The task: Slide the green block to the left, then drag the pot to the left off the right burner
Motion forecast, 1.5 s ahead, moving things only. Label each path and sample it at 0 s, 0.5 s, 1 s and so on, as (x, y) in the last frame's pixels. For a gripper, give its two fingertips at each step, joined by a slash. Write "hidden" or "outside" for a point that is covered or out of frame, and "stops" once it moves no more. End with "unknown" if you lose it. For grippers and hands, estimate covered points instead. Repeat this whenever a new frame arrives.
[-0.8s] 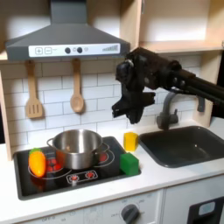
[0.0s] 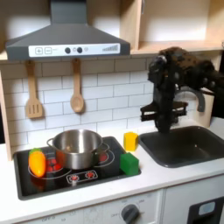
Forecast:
gripper: (161, 130)/(161, 130) (177, 133)/(177, 133) (187, 138)/(188, 138) (183, 140)/(193, 138)

